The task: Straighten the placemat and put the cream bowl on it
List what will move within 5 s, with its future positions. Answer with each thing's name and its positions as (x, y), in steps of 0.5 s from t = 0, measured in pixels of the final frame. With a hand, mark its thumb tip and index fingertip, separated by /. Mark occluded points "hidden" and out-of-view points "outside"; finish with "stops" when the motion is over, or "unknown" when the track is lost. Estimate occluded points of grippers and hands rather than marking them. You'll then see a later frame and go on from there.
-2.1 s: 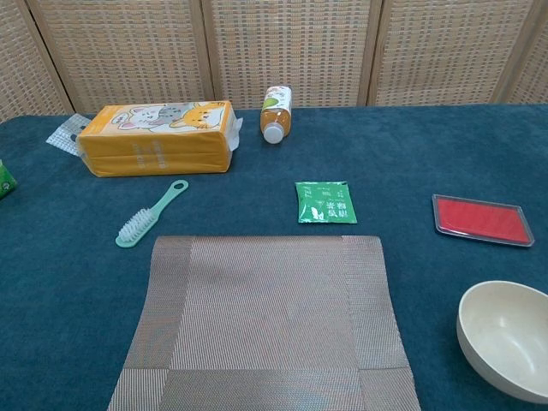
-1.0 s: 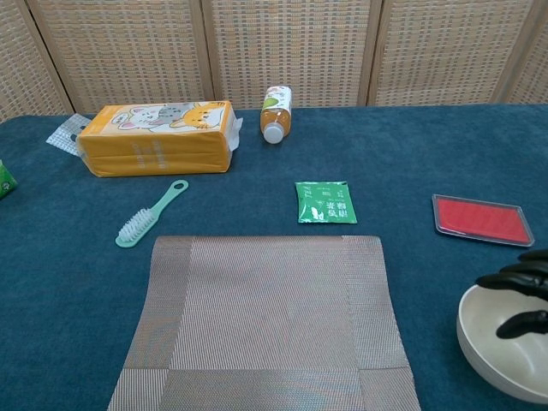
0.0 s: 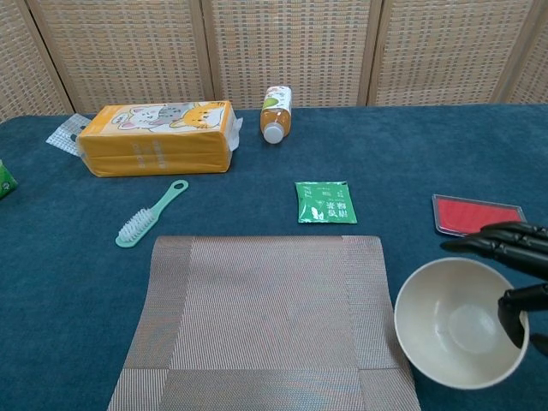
cream bowl: (462, 323) (485, 158) (499, 125) (486, 149) (512, 159) (509, 160) stops
left robot hand: outside outside outside outside outside outside (24, 347)/(99, 290) (67, 391)/(134, 353) (107, 409)/(168, 384) (127, 409)/(181, 387) (143, 403)/(188, 385)
right robot hand: (532, 339)/(520, 345) (539, 167)/(523, 165) (529, 122)/(519, 111) (511, 157)/(502, 134) outside outside outside outside outside outside outside

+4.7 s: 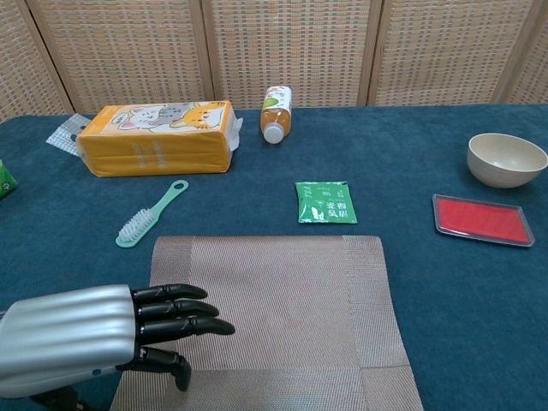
woven beige placemat: (269, 323) (275, 320) (277, 316) (276, 313) (267, 295) (231, 218) (220, 229) stops
mint green brush: (151, 215) (151, 215) (151, 215) (151, 215) (151, 215) (141, 217) (133, 218) stops
green tea packet: (325, 202) (325, 202) (325, 202) (325, 202) (325, 202) (323, 201) (314, 198) stops
left robot hand: (133, 409)/(183, 388) (150, 398)/(192, 384) (156, 379)/(172, 379) (176, 333)/(185, 337) (188, 166)/(196, 162) (99, 88)/(106, 79) (65, 104)/(69, 20) outside outside outside outside
right robot hand: outside outside outside outside outside outside outside (505, 246)/(423, 164) (445, 288)/(361, 222) (401, 302)/(319, 245) (375, 295)/(297, 241)

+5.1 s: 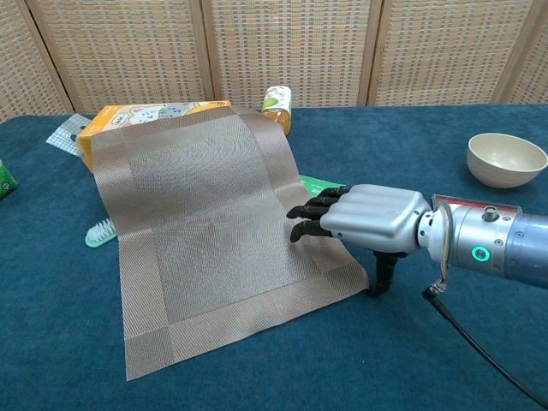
woven beige placemat: (218, 231) (217, 230) (240, 248) (350, 276) (390, 265) (392, 268) stops
left robot hand: outside outside outside outside outside outside (24, 206)/(74, 103) (144, 267)/(200, 214) (180, 284)/(237, 237) (197, 280)/(250, 238) (207, 269)/(256, 232)
right robot hand: (370, 293)/(293, 240) (341, 273)/(314, 264) (345, 242)/(330, 245) (459, 236)/(442, 231) (497, 192)/(475, 187) (534, 134)/(427, 100) outside outside outside outside outside

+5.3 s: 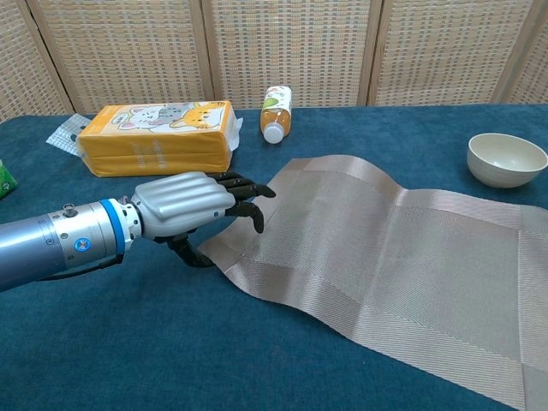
woven beige placemat: (396, 266) (398, 266) (378, 269) (325, 283) (296, 298) (289, 308) (284, 310) stops
green tea packet: hidden hidden hidden (290, 204) (285, 205) (277, 207) stops
left robot hand: (212, 263)/(260, 231) (228, 241)/(242, 240) (205, 237)/(213, 241) (142, 269)/(150, 274) (107, 315)/(116, 321) (101, 355)/(110, 363) (60, 388)/(187, 285) outside outside outside outside
right robot hand: outside outside outside outside outside outside outside outside outside (538, 185)/(512, 143) (512, 190)/(501, 165)

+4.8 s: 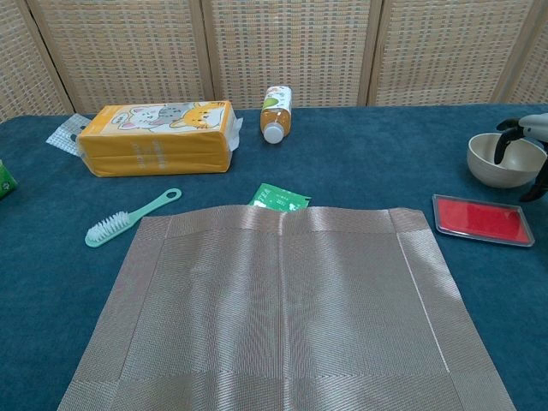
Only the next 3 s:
cream bowl: (507, 160) (498, 150) (457, 127) (335, 178) (265, 245) (264, 255) (273, 256)
right robot hand: (522, 199)/(497, 162) (498, 177)/(502, 163) (463, 159)/(467, 144) (366, 211)/(364, 195) (304, 273)/(299, 262) (331, 266)/(304, 240) (410, 228)/(330, 160)

